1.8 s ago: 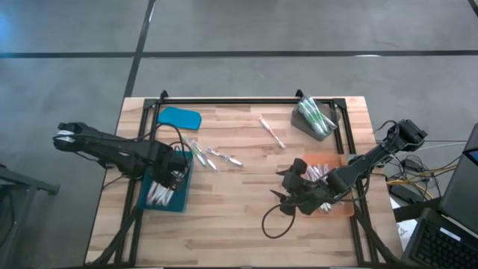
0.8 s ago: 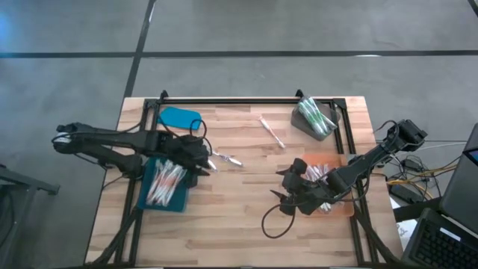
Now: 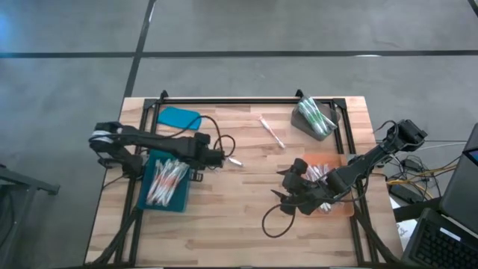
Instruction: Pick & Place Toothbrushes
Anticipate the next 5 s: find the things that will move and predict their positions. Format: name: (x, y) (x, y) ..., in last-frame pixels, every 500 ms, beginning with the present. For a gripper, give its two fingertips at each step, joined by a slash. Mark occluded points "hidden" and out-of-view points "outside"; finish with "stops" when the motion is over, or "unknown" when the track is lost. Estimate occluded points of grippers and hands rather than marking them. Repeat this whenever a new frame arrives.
green wrapped toothbrush: hidden (194, 150) (194, 150) (193, 152) (193, 152) hidden hidden (219, 169) (238, 173) (249, 173) (255, 170)
robot's left gripper: (203, 155)/(202, 161) (203, 158)/(201, 163) (202, 159)/(200, 164) (202, 162)/(201, 164) (202, 161)/(202, 162) (203, 156)/(203, 157) (214, 167)/(214, 168) (224, 183)/(224, 184) (239, 194)/(238, 194) (247, 192)/(247, 192) (253, 190)/(253, 190)
robot's right gripper: (272, 190)/(277, 173) (272, 190)/(278, 173) (272, 189)/(278, 174) (272, 190)/(278, 174) (272, 190)/(278, 173) (272, 189)/(278, 174) (272, 190)/(278, 173) (272, 190)/(278, 174) (271, 189)/(276, 175) (264, 187)/(270, 172) (255, 175)/(264, 161)

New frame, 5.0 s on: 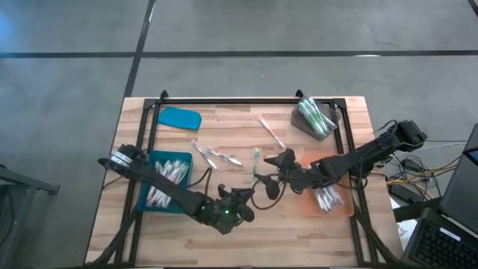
green wrapped toothbrush: (255, 170) (258, 168) (261, 165) (266, 163) (267, 163) (268, 163) (269, 162) (270, 161) hidden (313, 109) (312, 109)
robot's left gripper: (253, 190)/(253, 190) (258, 187)/(257, 187) (261, 185)/(260, 184) (261, 185)/(260, 184) (263, 189)/(259, 188) (265, 199)/(262, 206) (252, 183)/(251, 191) (229, 170)/(229, 176) stops
robot's right gripper: (255, 175)/(264, 161) (255, 170)/(263, 159) (256, 169)/(262, 160) (258, 164)/(259, 162) (260, 164)/(260, 163) (261, 164)/(261, 163) (261, 164)/(262, 163) (266, 153)/(266, 152) (292, 124)/(292, 124) (307, 103)/(308, 102) (317, 103)/(318, 103)

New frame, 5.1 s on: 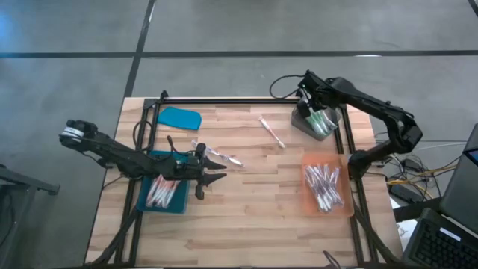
green wrapped toothbrush: (312, 109) (312, 114) (313, 116) stops
robot's left gripper: (227, 167)/(227, 174) (227, 167)/(227, 174) (227, 167)/(227, 174) (227, 167)/(227, 174) (227, 167)/(227, 174) (227, 167)/(227, 173) (227, 168)/(227, 175) (223, 158)/(225, 164) (214, 156)/(215, 162) (214, 164)/(212, 170) (214, 165)/(211, 170)
robot's right gripper: (317, 104)/(318, 104) (315, 110)/(316, 110) (314, 114)/(315, 114) (314, 116)/(316, 115) (312, 116)/(317, 113) (311, 112)/(318, 108) (310, 105)/(314, 103) (298, 110)/(301, 107) (282, 129)/(284, 125) (280, 132)/(284, 126) (280, 133)/(284, 126)

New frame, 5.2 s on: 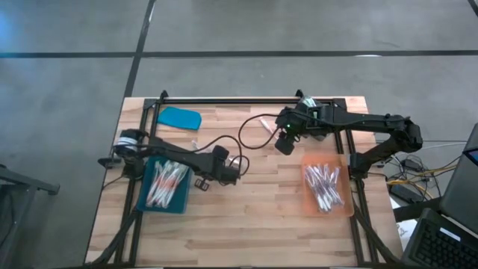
purple wrapped toothbrush: (205, 155) (205, 155) hidden hidden hidden (228, 166) (229, 159) (240, 159) (254, 160) (259, 158) (262, 156)
robot's left gripper: (214, 164)/(211, 168) (213, 161)/(210, 165) (211, 162)/(209, 166) (212, 165)/(211, 166) (212, 169)/(212, 169) (235, 175)/(234, 176) (240, 167)/(239, 167) (244, 169)/(243, 169) (261, 173)/(261, 173) (263, 167)/(263, 167) (267, 167)/(266, 167)
robot's right gripper: (280, 134)/(285, 125) (280, 133)/(284, 126) (280, 133)/(284, 126) (280, 134)/(284, 125) (280, 133)/(284, 126) (280, 133)/(284, 127) (271, 143)/(273, 138) (257, 153)/(258, 146) (258, 153)/(259, 146) (258, 155)/(259, 148) (256, 157)/(258, 150)

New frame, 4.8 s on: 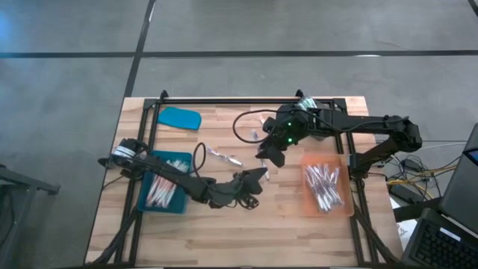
purple wrapped toothbrush: (261, 156) (263, 155) (264, 154) (266, 154) (268, 155) (279, 163) (292, 170) (308, 176) (322, 181) (324, 184) (324, 187)
robot's left gripper: (266, 168)/(265, 168) (268, 167)/(267, 167) (268, 167)/(267, 167) (269, 178)/(269, 179) (270, 201)/(270, 203) (255, 189)/(254, 190) (228, 170)/(228, 172) (222, 168)/(222, 169) stops
robot's right gripper: (257, 157)/(258, 150) (257, 155)/(257, 152) (259, 154)/(259, 154) (261, 156)/(261, 155) (263, 157)/(263, 156) (274, 163)/(274, 163) (292, 173)/(293, 172) (308, 175)/(309, 174) (322, 172)/(323, 171) (329, 174)/(329, 174) (328, 181)/(329, 180)

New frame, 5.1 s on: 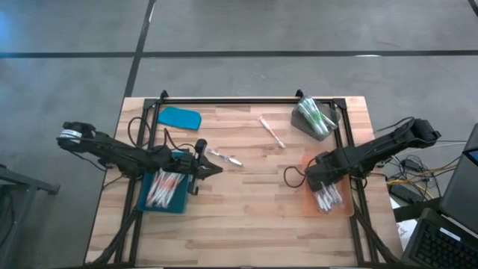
robot's right gripper: (328, 182)/(329, 181) (326, 180)/(327, 180) (322, 182)/(323, 181) (321, 183)/(326, 181) (315, 184)/(322, 181) (303, 169)/(309, 165) (294, 131)/(300, 127) (283, 125)/(287, 121) (279, 130)/(286, 125) (278, 142)/(284, 136) (273, 137)/(279, 132)

